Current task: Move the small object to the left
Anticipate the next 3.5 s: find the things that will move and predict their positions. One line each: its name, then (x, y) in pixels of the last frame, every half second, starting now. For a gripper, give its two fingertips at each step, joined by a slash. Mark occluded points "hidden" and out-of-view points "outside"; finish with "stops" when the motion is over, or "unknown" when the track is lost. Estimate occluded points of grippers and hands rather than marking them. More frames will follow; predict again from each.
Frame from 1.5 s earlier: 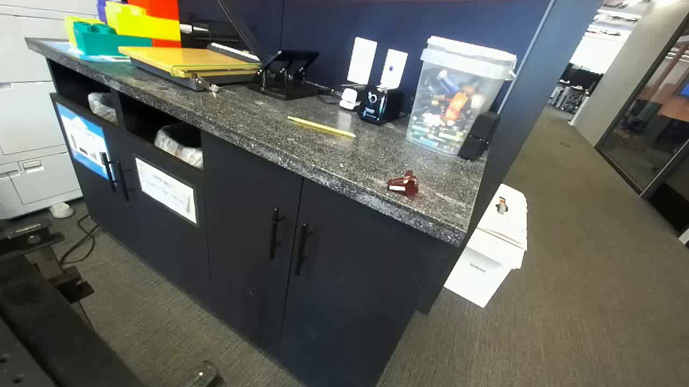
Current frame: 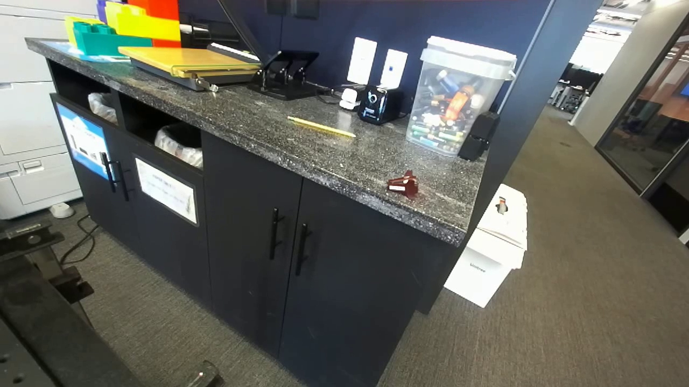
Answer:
dark red staple remover: (404, 185) (404, 185) (404, 185) (407, 185) (409, 175) (373, 145) (339, 138) (306, 133)
gripper: (306, 15)/(278, 12) (387, 118)/(368, 98) (408, 165)/(396, 141) (412, 189)/(402, 164) (414, 180)/(410, 169) (382, 145)/(380, 141) (319, 133)/(318, 130) (299, 129)/(297, 126)

